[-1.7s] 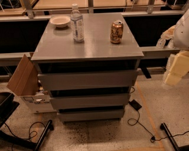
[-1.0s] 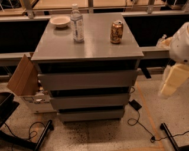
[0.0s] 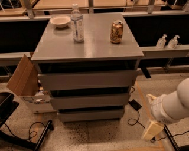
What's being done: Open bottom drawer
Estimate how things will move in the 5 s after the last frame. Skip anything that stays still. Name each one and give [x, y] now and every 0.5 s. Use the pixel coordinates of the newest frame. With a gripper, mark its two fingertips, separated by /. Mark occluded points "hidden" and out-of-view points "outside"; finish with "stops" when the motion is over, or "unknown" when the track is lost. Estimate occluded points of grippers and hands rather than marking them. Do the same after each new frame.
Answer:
robot gripper with yellow fingers: [147, 96]/[144, 138] [144, 100]/[141, 141] [136, 105]/[133, 144] [124, 109]/[123, 146] [115, 109]/[114, 142] [113, 110]/[113, 141] [110, 108]/[110, 138] [106, 107]/[107, 135] [104, 107]/[105, 133] [105, 107]/[106, 134] [105, 108]/[106, 135]

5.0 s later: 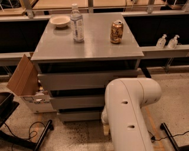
grey cabinet drawer: [91, 114] [91, 114] [91, 114] [91, 115] [91, 117] [91, 118] [91, 118] [91, 120] stops
robot gripper with yellow fingers: [105, 108]/[106, 135] [104, 108]/[105, 133] [103, 107]/[103, 131] [103, 110]/[102, 124] [103, 115]/[102, 122] [103, 118]/[102, 122] [103, 118]/[102, 122] [104, 120]/[103, 124] [105, 122]/[104, 126] [105, 121]/[104, 129] [106, 117]/[104, 134]

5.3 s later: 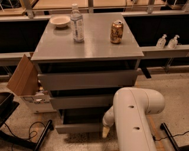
grey cabinet drawer: [92, 121] [92, 121] [92, 123] [92, 125] [92, 127] stops
robot gripper with yellow fingers: [106, 114]/[104, 137] [107, 116]/[105, 140] [109, 124]/[107, 139] [110, 131]/[109, 137] [110, 134]/[110, 140] [111, 135]/[110, 141] [111, 135]/[110, 141] [111, 132]/[110, 144] [112, 126]/[110, 150] [112, 125]/[110, 150] [114, 122]/[114, 147]

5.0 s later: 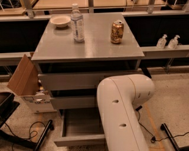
grey cabinet drawer: [92, 127] [92, 127] [92, 127] [92, 127] [92, 127] [92, 128] [92, 129] stops
robot gripper with yellow fingers: [114, 122]/[114, 147] [112, 115]/[116, 139] [114, 111]/[119, 135] [115, 112]/[120, 134] [116, 115]/[120, 134] [115, 121]/[118, 137] [115, 125]/[118, 140] [116, 132]/[118, 141] [119, 138]/[120, 142] [118, 139]/[119, 142] [118, 140]/[119, 143]

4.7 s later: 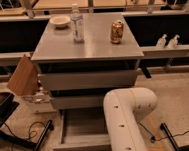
robot gripper with yellow fingers: [118, 139]/[119, 142] [118, 140]/[119, 143] [119, 143]/[120, 146] [119, 145]/[120, 148] [119, 145]/[120, 148] [119, 145]/[120, 148] [121, 144]/[122, 146] [126, 141]/[126, 144] [135, 137]/[136, 140] [139, 135]/[140, 138] [144, 134]/[144, 137]

